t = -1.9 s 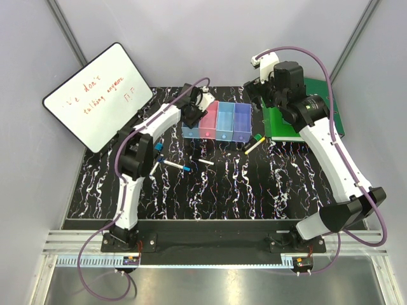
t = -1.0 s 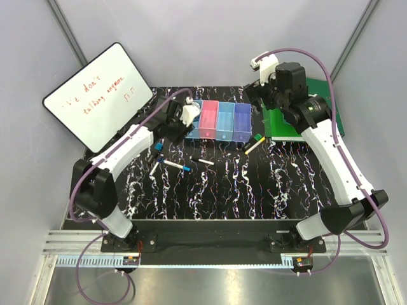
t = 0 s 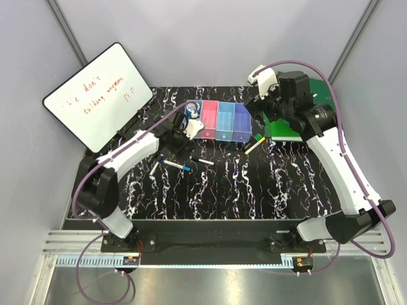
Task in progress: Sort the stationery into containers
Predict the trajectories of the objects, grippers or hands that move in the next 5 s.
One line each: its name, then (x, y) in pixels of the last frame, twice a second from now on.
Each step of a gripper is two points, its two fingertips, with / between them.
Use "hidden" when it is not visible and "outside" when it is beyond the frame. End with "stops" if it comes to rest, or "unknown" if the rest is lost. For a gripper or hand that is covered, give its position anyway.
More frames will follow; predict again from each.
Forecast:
white marker with black cap: (202, 161) (202, 161) (202, 161) (202, 161) (202, 161) (202, 161) (202, 161) (204, 159) (202, 148) (206, 115) (207, 110)
robot's left gripper: (175, 143)/(187, 157) (152, 142)/(169, 155) (134, 149)/(154, 159) (129, 147)/(149, 157) (128, 149)/(149, 160) stops
robot's right gripper: (253, 115)/(273, 98) (230, 142)/(237, 124) (215, 153)/(218, 138) (196, 154)/(198, 140) (190, 159)/(191, 147) (190, 163)/(191, 153) (190, 163)/(191, 154) (191, 157)/(191, 157) (193, 145)/(193, 145) (196, 89)/(196, 89) (205, 105)/(205, 105)

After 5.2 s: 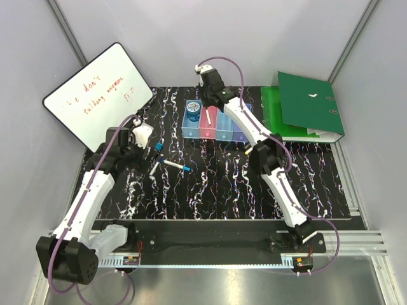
white marker with black cap: (207, 114) (210, 113) (209, 119) (206, 122) stops
white marker with dark blue cap: (156, 166) (156, 166) (156, 166) (156, 166) (156, 166) (156, 166) (156, 166) (154, 165) (152, 164) (163, 140) (182, 113)
robot's left gripper: (128, 152)/(148, 163) (129, 152)/(149, 163) (131, 152)/(150, 163) (137, 153)/(155, 164) (145, 157)/(159, 166) (156, 158)/(166, 166) (156, 158)/(164, 165) (158, 155)/(163, 158) (160, 156)/(160, 156) (164, 136)/(164, 136) (190, 99)/(190, 99)
robot's right gripper: (205, 101)/(205, 101) (208, 101)/(208, 101) (207, 107)/(211, 105) (207, 105)/(213, 102) (213, 76)/(221, 73) (214, 79)/(221, 75) (213, 79)/(221, 75) (213, 79)/(220, 76) (213, 81)/(220, 78) (227, 80)/(235, 76) (249, 87)/(260, 82)

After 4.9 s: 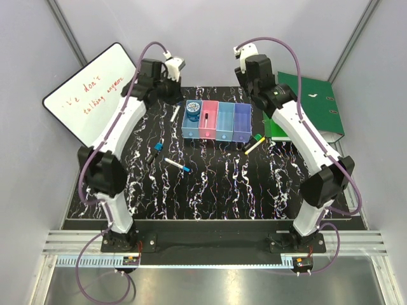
white marker with dark blue cap: (177, 111) (206, 119) (212, 111) (211, 118) (213, 124) stops
robot's left gripper: (183, 99)/(183, 99) (212, 109)/(212, 109) (214, 98)/(215, 98) (212, 108)/(214, 108) (207, 111)/(220, 113) (193, 94)/(210, 100) (172, 121)/(190, 133) (160, 126)/(179, 139) (155, 131)/(173, 144) (152, 131)/(171, 144) (151, 131)/(170, 144)
robot's right gripper: (247, 84)/(258, 79) (248, 93)/(264, 85) (247, 95)/(266, 85) (247, 95)/(267, 85) (248, 102)/(267, 92) (262, 111)/(277, 104) (261, 120)/(268, 116) (260, 123)/(266, 120) (257, 130)/(263, 127) (257, 139)/(261, 137) (247, 142)/(251, 140)

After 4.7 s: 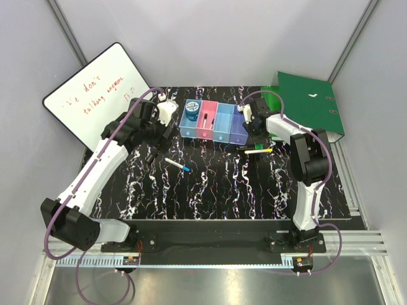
black highlighter with green cap: (251, 147) (251, 147) (251, 147) (251, 147) (251, 147) (251, 147) (251, 147) (251, 148) (252, 150) (259, 160) (261, 162)
white and yellow pen: (258, 151) (258, 151) (258, 151) (258, 151) (258, 151) (258, 151) (258, 151) (258, 152) (259, 153) (266, 159) (267, 161)
robot's right gripper: (254, 142)/(257, 140) (247, 144)/(251, 142) (247, 142)/(250, 140) (240, 144)/(242, 142) (235, 139)/(237, 138) (240, 132)/(242, 130) (246, 143)/(249, 141) (248, 142)/(251, 141) (248, 145)/(250, 143) (254, 157)/(256, 155) (255, 158)/(260, 154)

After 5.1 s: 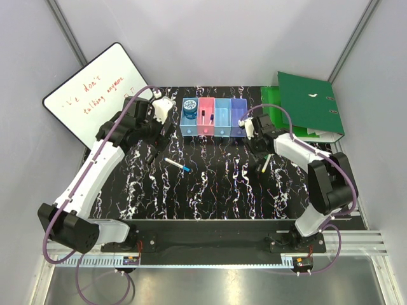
black highlighter with blue cap: (154, 153) (154, 153) (154, 153) (154, 153) (154, 153) (155, 153) (156, 152) (158, 153) (158, 153) (161, 136) (168, 118)
black highlighter with green cap: (261, 162) (260, 162) (259, 161) (259, 160) (258, 157) (255, 133) (254, 122) (246, 100) (233, 107) (219, 112) (221, 115)
robot's left gripper: (149, 128)/(168, 142) (149, 126)/(169, 140) (151, 125)/(170, 138) (148, 135)/(167, 147) (141, 154)/(159, 165) (138, 158)/(155, 168) (145, 152)/(159, 160) (153, 155)/(157, 157) (153, 155)/(157, 157) (157, 140)/(161, 142) (164, 122)/(168, 124)
robot's right gripper: (254, 158)/(261, 153) (255, 161)/(265, 159) (255, 166)/(265, 164) (259, 163)/(262, 163) (258, 158)/(261, 158) (256, 134)/(259, 133) (255, 126)/(258, 125) (247, 99)/(250, 98) (233, 110)/(236, 109) (218, 114)/(221, 113) (219, 117)/(222, 116)

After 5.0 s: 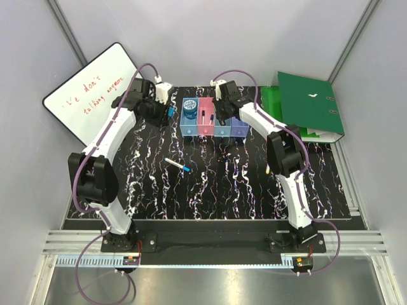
black highlighter with blue cap: (168, 118) (182, 104) (191, 103) (212, 106) (228, 108) (224, 112) (220, 115) (220, 116) (218, 118) stops
white and yellow pen: (270, 161) (270, 161) (270, 161) (270, 161) (270, 161) (270, 161) (270, 161) (270, 161) (268, 162) (267, 162) (265, 152)
robot's left gripper: (164, 122)/(168, 124) (180, 108)/(184, 111) (187, 107)/(191, 109) (210, 114)/(214, 115) (229, 112)/(233, 113) (223, 113)/(227, 115) (221, 113)/(225, 114) (219, 112)/(226, 114) (218, 113)/(228, 116) (205, 106)/(214, 116) (178, 157)/(174, 177)
robot's right gripper: (219, 117)/(222, 116) (217, 119)/(226, 115) (223, 115)/(234, 110) (256, 118)/(269, 116) (258, 153)/(269, 150) (263, 156)/(274, 154) (266, 157)/(275, 156) (265, 159)/(273, 158) (267, 159)/(269, 159) (266, 159)/(267, 159) (265, 149)/(266, 149)

